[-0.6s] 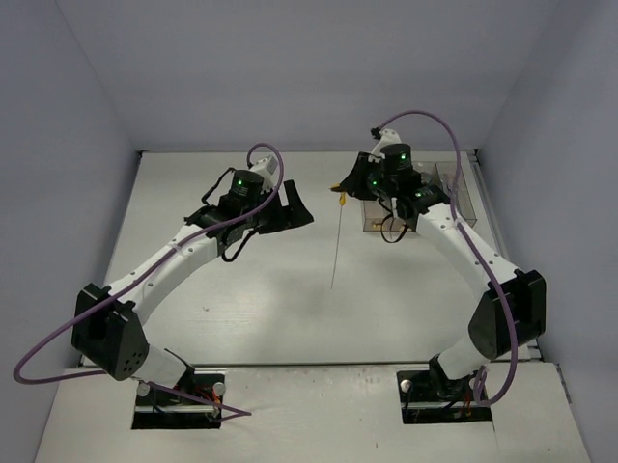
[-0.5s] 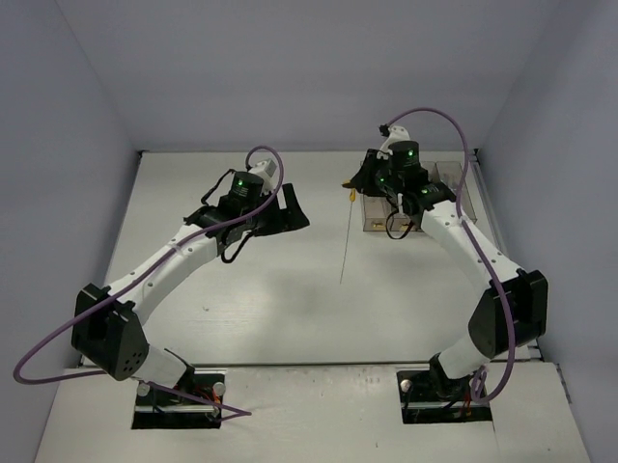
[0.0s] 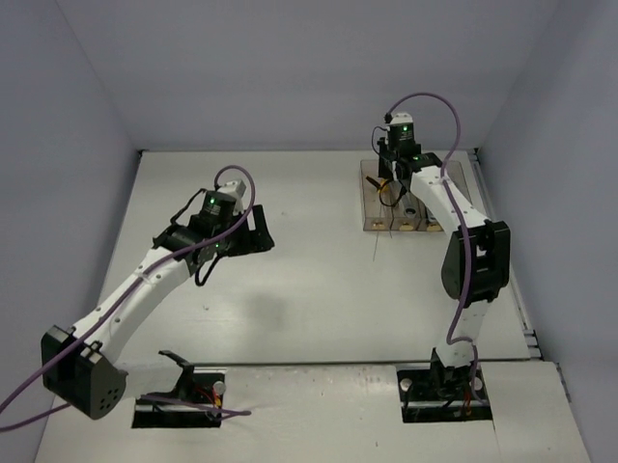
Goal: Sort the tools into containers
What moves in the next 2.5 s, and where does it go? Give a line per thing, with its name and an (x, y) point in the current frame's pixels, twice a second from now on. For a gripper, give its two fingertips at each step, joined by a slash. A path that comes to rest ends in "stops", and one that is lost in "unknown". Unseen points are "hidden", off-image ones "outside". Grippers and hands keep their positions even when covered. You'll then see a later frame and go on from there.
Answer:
robot's left gripper: (243, 247)/(272, 243) (234, 254)/(263, 250) (230, 256)/(259, 252) (205, 249)/(237, 245) (170, 246)/(205, 241) (165, 249)/(201, 245)
robot's right gripper: (381, 171)/(387, 171) (381, 169)/(386, 168) (370, 178)/(385, 175) (389, 142)/(419, 140) (438, 215)/(485, 220) (462, 241)/(508, 254)

